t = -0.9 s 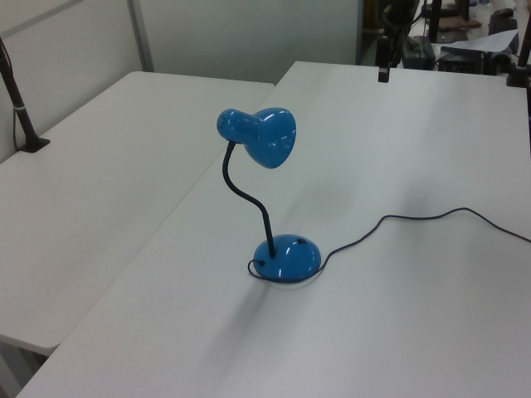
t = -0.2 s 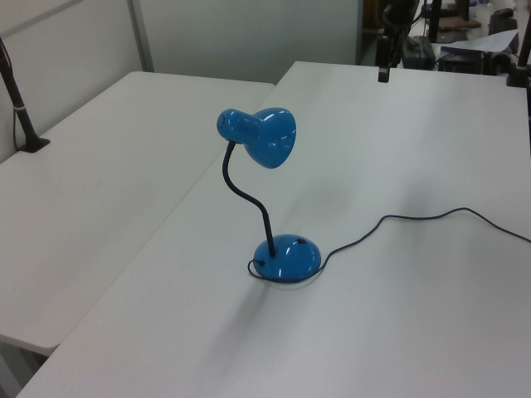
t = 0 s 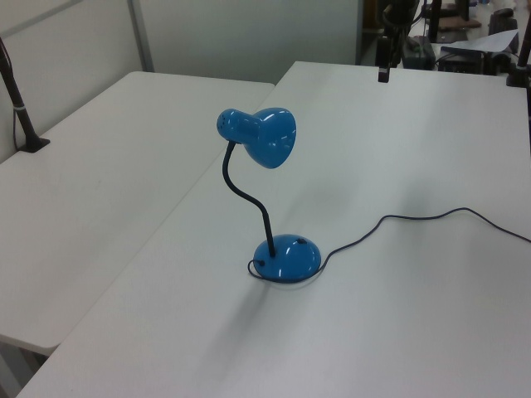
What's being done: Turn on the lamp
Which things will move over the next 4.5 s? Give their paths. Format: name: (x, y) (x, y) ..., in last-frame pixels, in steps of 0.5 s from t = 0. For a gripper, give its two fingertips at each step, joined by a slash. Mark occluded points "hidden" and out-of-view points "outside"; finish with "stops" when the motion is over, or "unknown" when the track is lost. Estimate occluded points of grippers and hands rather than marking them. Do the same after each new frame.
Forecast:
gripper: (395, 64)/(384, 82) (391, 76)/(388, 83) (377, 106)/(377, 106) (340, 176)/(340, 176) (314, 224)/(314, 224) (298, 241)/(298, 242) (295, 242)/(295, 242) (327, 208)/(327, 208) (360, 148)/(360, 148) (383, 94)/(380, 99)

